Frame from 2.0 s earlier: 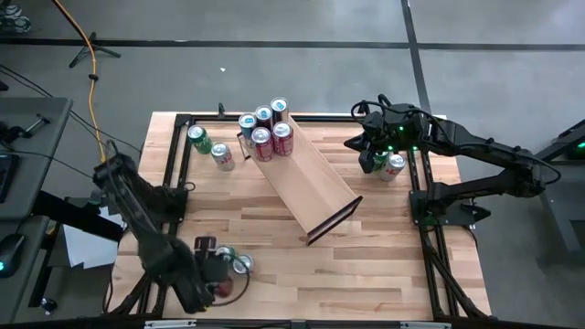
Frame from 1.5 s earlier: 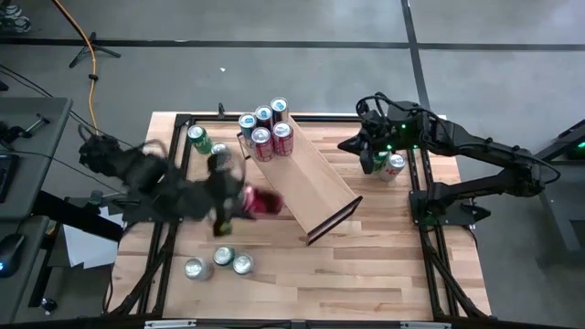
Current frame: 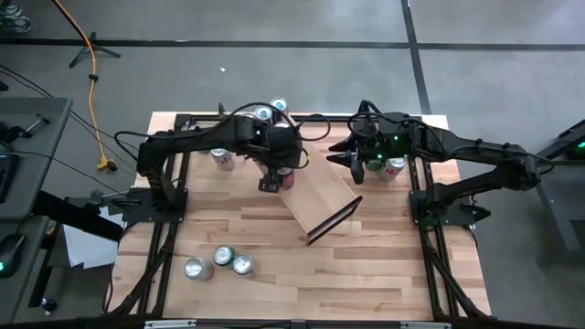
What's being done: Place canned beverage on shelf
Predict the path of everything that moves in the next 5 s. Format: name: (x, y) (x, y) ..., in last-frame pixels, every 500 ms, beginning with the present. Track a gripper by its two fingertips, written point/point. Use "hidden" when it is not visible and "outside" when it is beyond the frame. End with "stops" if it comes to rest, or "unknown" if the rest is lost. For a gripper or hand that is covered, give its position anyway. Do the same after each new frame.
dark red soda can: (284, 174) (284, 173) (284, 173) (284, 173) (287, 173) (291, 174) (293, 173) (294, 175) (295, 177) (298, 175) (307, 166)
robot's left gripper: (285, 157)/(282, 177) (277, 145)/(277, 168) (264, 158)/(268, 176) (267, 160)/(267, 160) (274, 156)/(274, 156) (278, 163)/(278, 163) (279, 167)/(279, 167) (280, 171)/(280, 171) (282, 177)/(282, 177) (286, 178)/(286, 178) (298, 166)/(298, 166)
robot's right gripper: (327, 157)/(329, 150) (327, 157)/(329, 150) (323, 163)/(324, 156) (317, 175)/(318, 169) (295, 190)/(295, 189) (296, 181)/(296, 181) (302, 177)/(302, 177) (304, 176)/(304, 176) (306, 177)/(306, 177) (310, 170)/(310, 170) (321, 156)/(321, 156)

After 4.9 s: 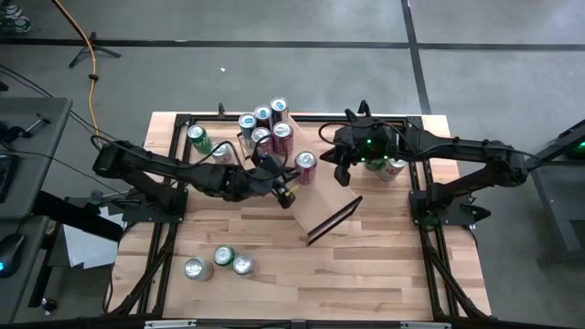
dark red soda can: (305, 168) (314, 157) (314, 157) (312, 150) (310, 142) (309, 137) stops
robot's left gripper: (296, 169)/(296, 169) (298, 152)/(298, 152) (287, 152)/(287, 152) (255, 129)/(255, 129) (260, 134)/(260, 135) stops
robot's right gripper: (320, 157)/(320, 157) (326, 161)/(326, 161) (322, 163)/(322, 163) (311, 167)/(311, 167) (309, 150)/(309, 150) (307, 140)/(307, 140) (310, 146)/(310, 146) (312, 153)/(312, 153) stops

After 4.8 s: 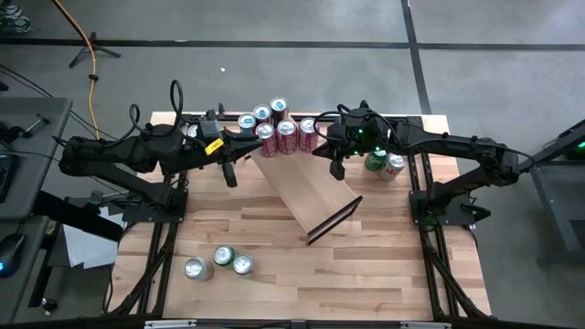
dark red soda can: (308, 135) (308, 135) (308, 135) (307, 134) (305, 132) (303, 131) (301, 129) stops
robot's left gripper: (260, 137)/(260, 137) (260, 137)/(260, 138) (238, 142)/(238, 142) (243, 150)/(243, 150) (242, 149)/(242, 149) (240, 145)/(240, 145) (240, 145)/(240, 145) (240, 145)/(240, 145) (232, 140)/(232, 140) stops
robot's right gripper: (312, 153)/(312, 153) (312, 153)/(312, 153) (319, 141)/(319, 141) (315, 140)/(315, 140) (308, 138)/(308, 138) (319, 129)/(319, 129) (311, 127)/(311, 127) (308, 124)/(308, 124) (312, 142)/(312, 142) (293, 145)/(293, 145) (288, 145)/(288, 145)

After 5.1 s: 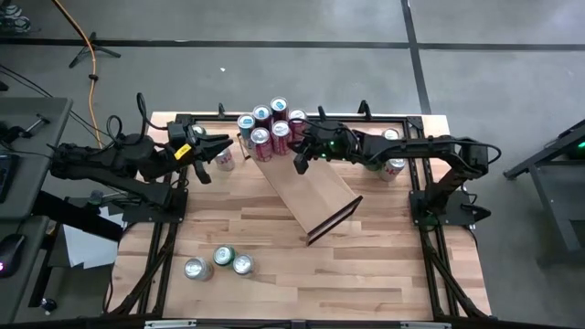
robot's left gripper: (230, 137)/(230, 137) (230, 137)/(230, 137) (239, 151)/(239, 151) (241, 151)/(241, 151) (235, 132)/(238, 136) (217, 112)/(230, 122) (203, 129)/(221, 136) (211, 144)/(229, 148) (213, 143)/(231, 147) (214, 149)/(231, 153) (217, 151)/(227, 154)
robot's right gripper: (288, 144)/(288, 144) (289, 143)/(289, 143) (321, 152)/(321, 152) (325, 152)/(325, 152) stops

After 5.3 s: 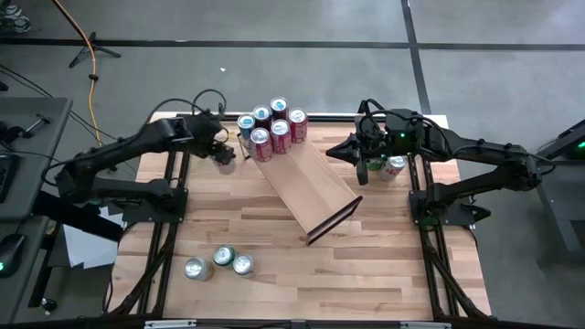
silver soda can: (223, 160) (242, 177) (260, 195) (267, 191) (274, 182) (279, 173) stops
robot's left gripper: (215, 150)/(225, 153) (229, 178)/(234, 185) (258, 185)/(261, 195) (266, 175)/(269, 188) (271, 167)/(274, 180) (277, 158)/(281, 170) (279, 157)/(283, 170) (279, 156)/(284, 171) (280, 152)/(285, 169) (277, 140)/(282, 155) (247, 141)/(247, 142)
robot's right gripper: (327, 153)/(327, 153) (327, 153)/(327, 153) (327, 153)/(327, 153) (327, 153)/(327, 153) (327, 153)/(327, 153) (326, 152)/(326, 152) (326, 152)/(326, 152) (326, 152)/(326, 152) (326, 152)/(326, 152) (327, 153)/(327, 153) (303, 184)/(303, 184)

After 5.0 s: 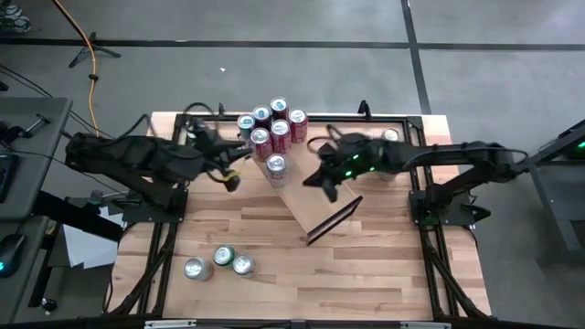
silver soda can: (392, 167) (392, 167) (392, 167) (392, 167) (392, 167) (392, 167) (392, 167) (392, 167) (392, 167) (386, 163) (380, 160)
robot's left gripper: (247, 141)/(247, 142) (237, 130)/(237, 130) (238, 131)/(238, 131) (238, 131)/(238, 131) (242, 137)/(242, 138) (271, 155)/(271, 155) (272, 145)/(272, 145) stops
robot's right gripper: (303, 184)/(303, 184) (283, 186)/(283, 186) (282, 176)/(282, 176) (281, 169)/(281, 169) (310, 168)/(310, 168) (362, 150)/(362, 150) (369, 157)/(370, 155) (384, 162)/(401, 150) (390, 166)/(406, 156) stops

